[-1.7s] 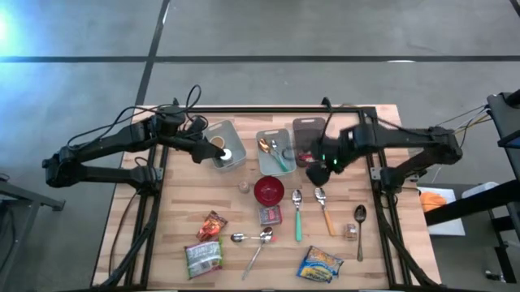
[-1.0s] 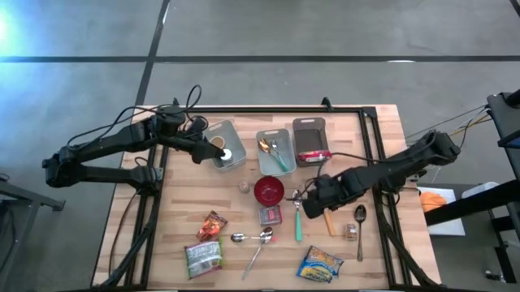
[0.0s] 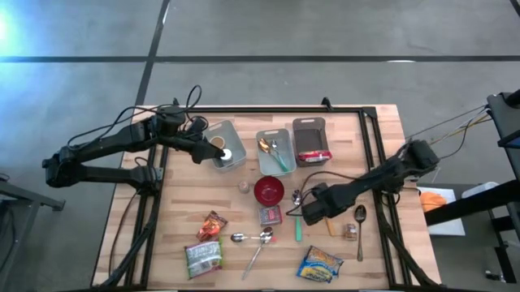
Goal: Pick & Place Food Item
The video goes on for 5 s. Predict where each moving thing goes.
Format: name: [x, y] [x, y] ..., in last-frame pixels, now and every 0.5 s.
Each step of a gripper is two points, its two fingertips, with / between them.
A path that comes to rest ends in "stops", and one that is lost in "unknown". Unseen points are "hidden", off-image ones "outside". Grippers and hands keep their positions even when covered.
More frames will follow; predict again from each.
wooden-handled spoon: [325, 210] [322, 211] [322, 213] [311, 190] [288, 164] [272, 153] [274, 158] stops
robot's right gripper: [319, 213]/[330, 209] [321, 215]/[324, 213] [320, 216]/[321, 215] [308, 194]/[309, 193] [279, 145]/[280, 144] [271, 150]/[271, 149] [271, 160]/[272, 160] [273, 156]/[275, 155] [274, 156]/[276, 155] [273, 157]/[274, 155] [270, 161]/[275, 156]

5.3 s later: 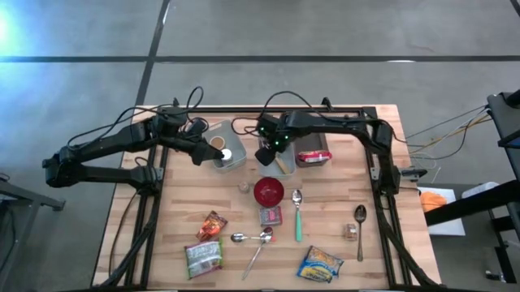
small clear spice jar: [350, 232] hidden hidden hidden hidden hidden hidden hidden hidden [301, 213] [276, 198]
robot's left gripper: [222, 154]/[224, 157] [222, 154]/[224, 157] [222, 154]/[224, 157] [222, 154]/[224, 157] [222, 157]/[223, 159] [222, 157]/[223, 159] [222, 157]/[223, 159] [222, 157]/[224, 158] [223, 157]/[224, 159] [231, 161]/[227, 169] [232, 168]/[228, 181]
robot's right gripper: [265, 158]/[272, 152] [277, 155]/[285, 148] [313, 198]/[323, 193] [339, 233]/[351, 232] [340, 238]/[352, 236] [343, 236]/[355, 234] [340, 237]/[351, 236] [341, 237]/[350, 236] [331, 242]/[338, 238] [292, 227]/[297, 221] [267, 202]/[268, 197]

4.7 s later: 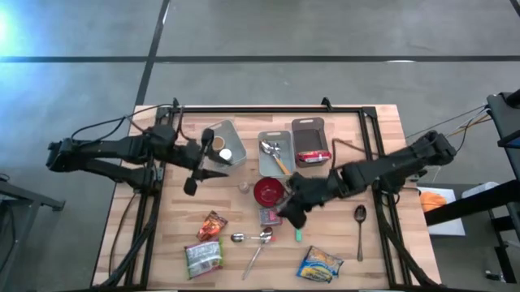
small clear spice jar: [284, 204] [271, 193] [255, 195] [243, 201] [240, 200] [239, 199] [238, 199] [236, 202] [231, 197] [225, 182] [219, 166]
robot's left gripper: [232, 165]/[229, 176] [234, 166]/[228, 184] [244, 175]/[232, 198] [246, 180]/[233, 201] [243, 188]/[227, 209] [244, 189]/[228, 210] [243, 192]/[233, 206] [241, 195]/[233, 205] [236, 193]/[228, 202] [227, 167]/[223, 175] [221, 160]/[218, 168]
robot's right gripper: [278, 215]/[282, 209] [264, 198]/[266, 194] [252, 205]/[251, 203] [240, 209]/[238, 207] [236, 204]/[235, 203] [235, 202]/[234, 201] [235, 202]/[234, 201] [235, 203]/[234, 202] [236, 203]/[233, 201] [233, 196]/[231, 193] [241, 183]/[244, 177]

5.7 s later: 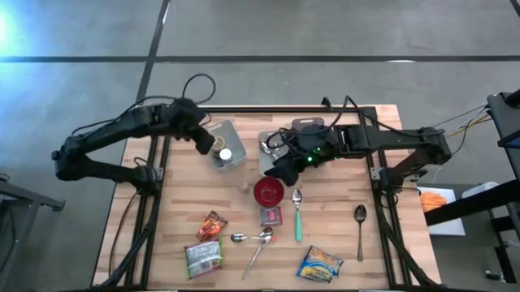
robot's left gripper: [206, 131]/[212, 137] [208, 129]/[213, 134] [209, 125]/[213, 131] [208, 129]/[208, 137] [214, 136]/[212, 144] [215, 141]/[212, 149] [217, 144]/[215, 152] [216, 145]/[215, 153] [213, 141]/[213, 154] [206, 140]/[210, 152] [208, 165]/[214, 175]
robot's right gripper: [266, 172]/[273, 163] [281, 172]/[288, 162] [295, 164]/[302, 153] [298, 166]/[306, 154] [299, 168]/[306, 155] [299, 168]/[306, 155] [298, 168]/[306, 156] [298, 168]/[306, 156] [298, 168]/[306, 156] [299, 168]/[305, 155] [297, 157]/[305, 145]

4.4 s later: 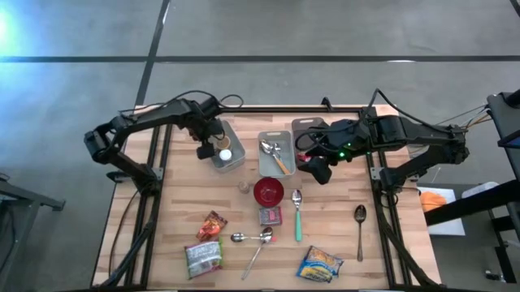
red-orange snack packet: [211, 226] [211, 226] [211, 226] [211, 226] [211, 226] [211, 226] [212, 227] [213, 227] [215, 226] [219, 217] [224, 209]
robot's left gripper: [208, 139]/[211, 152] [208, 158]/[214, 168] [206, 187]/[211, 197] [200, 203]/[207, 210] [198, 218]/[204, 225] [199, 225]/[208, 233] [199, 224]/[208, 233] [204, 227]/[209, 232] [204, 229]/[209, 234] [205, 231]/[210, 236] [209, 232]/[210, 232]
robot's right gripper: [299, 168]/[305, 156] [297, 160]/[305, 147] [297, 154]/[305, 142] [298, 159]/[305, 146] stops

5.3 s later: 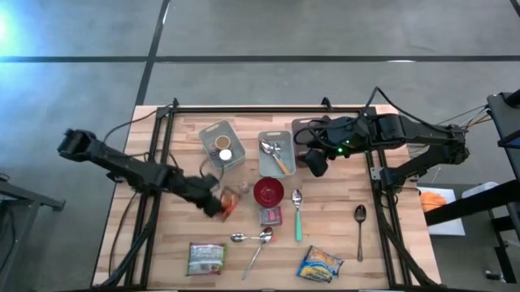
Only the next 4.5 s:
red-orange snack packet: [227, 204] [239, 184] [251, 164] [263, 144] [266, 151] [269, 169] [267, 181] [266, 182] [266, 182] [263, 178]
robot's left gripper: [224, 210]/[224, 210] [241, 157]/[242, 158] [262, 152]/[262, 152] [264, 150]/[264, 151] [264, 151]/[266, 155] [254, 156]/[258, 172] [259, 163]/[258, 182] [263, 172]/[261, 186] [262, 176]/[262, 176] [257, 170]/[257, 170]
robot's right gripper: [298, 158]/[306, 147] [269, 157]/[276, 150] [261, 153]/[269, 145] [264, 147]/[267, 144] [265, 149]/[265, 148] [273, 173]/[273, 173] [269, 181]/[269, 180] [267, 181]/[267, 181] [267, 181]/[267, 180] [266, 181]/[266, 175]

